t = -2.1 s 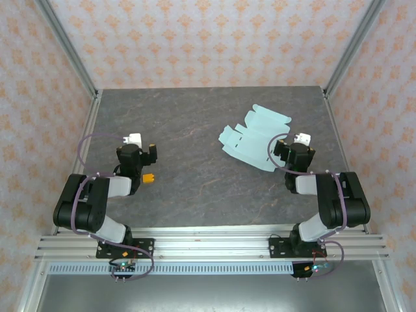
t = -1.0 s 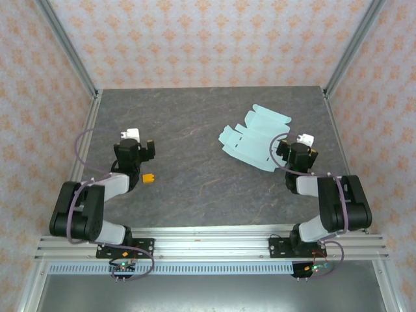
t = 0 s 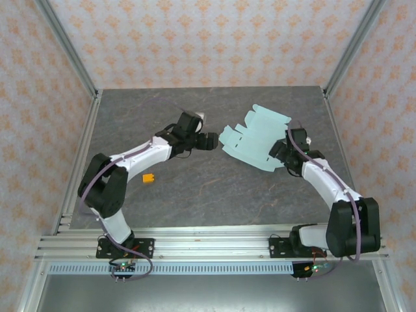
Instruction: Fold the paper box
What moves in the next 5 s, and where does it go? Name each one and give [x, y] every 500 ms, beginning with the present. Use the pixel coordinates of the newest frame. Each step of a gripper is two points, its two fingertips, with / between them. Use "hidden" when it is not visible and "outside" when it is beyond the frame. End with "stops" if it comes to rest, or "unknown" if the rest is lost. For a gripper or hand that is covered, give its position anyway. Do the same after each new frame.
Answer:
light blue paper box: [257, 139] [258, 140] [245, 107] [205, 114] [196, 123] [196, 132] [193, 133] [189, 126] [192, 120] [206, 125] [208, 129]
robot's left gripper: [196, 138]/[214, 140] [195, 143]/[213, 145] [181, 117]/[201, 122] [188, 88]/[202, 112] [191, 96]/[195, 123] [191, 102]/[189, 122] [193, 116]/[192, 123] [189, 120]/[189, 121] [177, 113]/[177, 114] [187, 119]/[187, 119] [187, 122]/[187, 122]
robot's right gripper: [277, 151]/[294, 162] [281, 164]/[283, 165] [262, 122]/[262, 122] [240, 118]/[240, 118] [237, 126]/[237, 126] [235, 132]/[235, 132] [235, 133]/[235, 133] [232, 130]/[239, 119] [243, 114]/[258, 100] [238, 119]/[244, 108] [244, 117]/[248, 110]

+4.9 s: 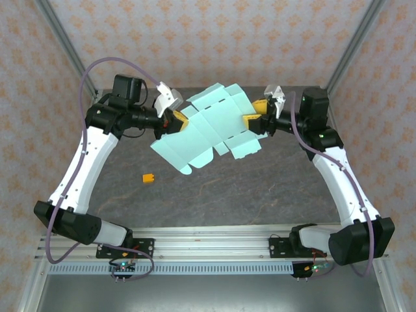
light blue paper box: [208, 127] [206, 135] [205, 144] [204, 151] [205, 155] [207, 158] [207, 159] [205, 159] [209, 153] stops
robot's left gripper: [187, 122]/[187, 122] [186, 121]/[188, 123] [173, 118]/[183, 133] [181, 116]/[189, 133] [190, 130]/[191, 130] [190, 134]/[190, 134] [190, 134]/[190, 135] [189, 134]/[189, 135] [183, 131]/[190, 140] [181, 129]/[190, 144] [191, 134]/[193, 138]
robot's right gripper: [243, 118]/[249, 108] [246, 113]/[246, 113] [240, 123]/[240, 123] [230, 137]/[230, 137] [231, 139]/[231, 138] [230, 137]/[232, 133] [229, 136]/[230, 133] [228, 136]/[228, 136] [234, 137]/[234, 137] stops

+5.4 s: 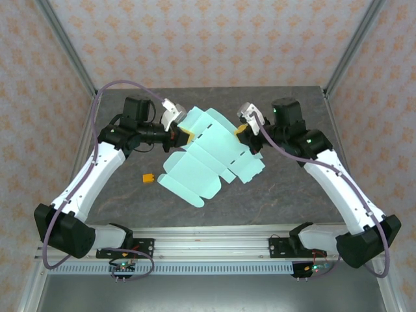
light blue paper box: [209, 154] [208, 154] [207, 155] [207, 154] [211, 152] [214, 157] [214, 159] stops
robot's left gripper: [193, 135]/[193, 136] [193, 135]/[193, 135] [194, 133]/[195, 133] [191, 134]/[193, 135] [173, 129]/[183, 133] [168, 126]/[178, 130] [190, 155]/[199, 157] [211, 162]/[215, 163] [217, 161]/[218, 161] [219, 162]/[221, 162] [221, 161]/[222, 161]
robot's right gripper: [236, 133]/[236, 133] [234, 130]/[234, 130] [232, 129]/[232, 129] [232, 129]/[232, 129] [229, 135]/[229, 135] [230, 137]/[230, 137] [230, 139]/[230, 139] [232, 136]/[232, 136] [232, 136]/[232, 136] [234, 138]/[234, 138] [234, 141]/[234, 141]

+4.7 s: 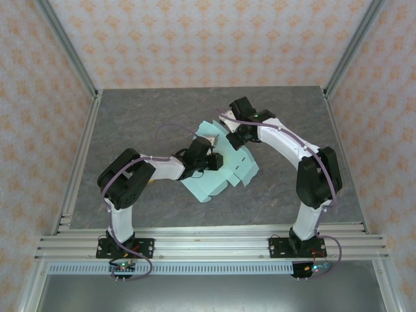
robot's left gripper: [220, 160]/[222, 160] [220, 162]/[221, 162] [216, 165]/[218, 165] [220, 162]/[221, 162] [221, 159]/[223, 159] [221, 158]/[225, 158] [208, 154]/[216, 153] [194, 156]/[202, 155] [194, 138]/[204, 140] [192, 127]/[202, 130] [201, 131]/[208, 136]

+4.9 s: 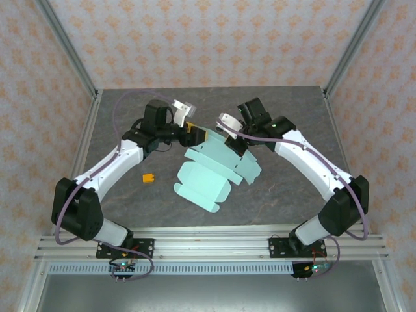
robot's left gripper: [200, 129]/[208, 134] [207, 135]/[214, 141] [208, 136]/[215, 142] [182, 151]/[192, 157] [181, 154]/[193, 159] [190, 146]/[200, 150] [197, 148]/[204, 152] [205, 151]/[212, 155] [206, 150]/[213, 153] [195, 143]/[204, 148] [168, 142]/[180, 143]

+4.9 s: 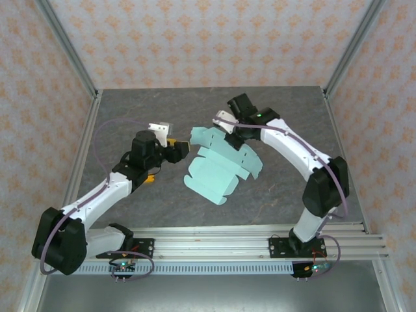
light blue paper box: [220, 162] [219, 162] [220, 160] [220, 159] [219, 160] [219, 161] [219, 160] [222, 154] [225, 155] stops
robot's left gripper: [176, 141]/[188, 143] [161, 147]/[174, 145] [171, 158]/[181, 157] [206, 164]/[209, 164] [214, 161]/[216, 160] [216, 158]/[217, 158] [214, 157]/[217, 157] [195, 153]/[201, 152] [174, 145]/[181, 143] [171, 145]/[179, 143] [170, 133]/[179, 132]

